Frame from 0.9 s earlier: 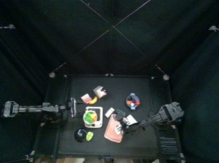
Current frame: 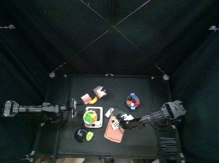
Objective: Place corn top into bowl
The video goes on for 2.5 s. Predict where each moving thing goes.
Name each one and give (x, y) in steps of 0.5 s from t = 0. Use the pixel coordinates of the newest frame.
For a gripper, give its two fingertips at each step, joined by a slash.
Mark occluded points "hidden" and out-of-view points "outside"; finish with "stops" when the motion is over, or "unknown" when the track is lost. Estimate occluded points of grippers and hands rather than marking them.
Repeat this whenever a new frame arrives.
yellow corn top: (113, 121) (119, 113) (125, 105) hidden (130, 101) (130, 102)
robot's left gripper: (87, 105)/(87, 113) (86, 111)/(85, 119) (85, 114)/(84, 121) stops
robot's right gripper: (111, 122)/(116, 118) (110, 118)/(115, 114) (119, 108)/(124, 105) (129, 101)/(134, 98) (128, 101)/(134, 99) (128, 102)/(133, 100)

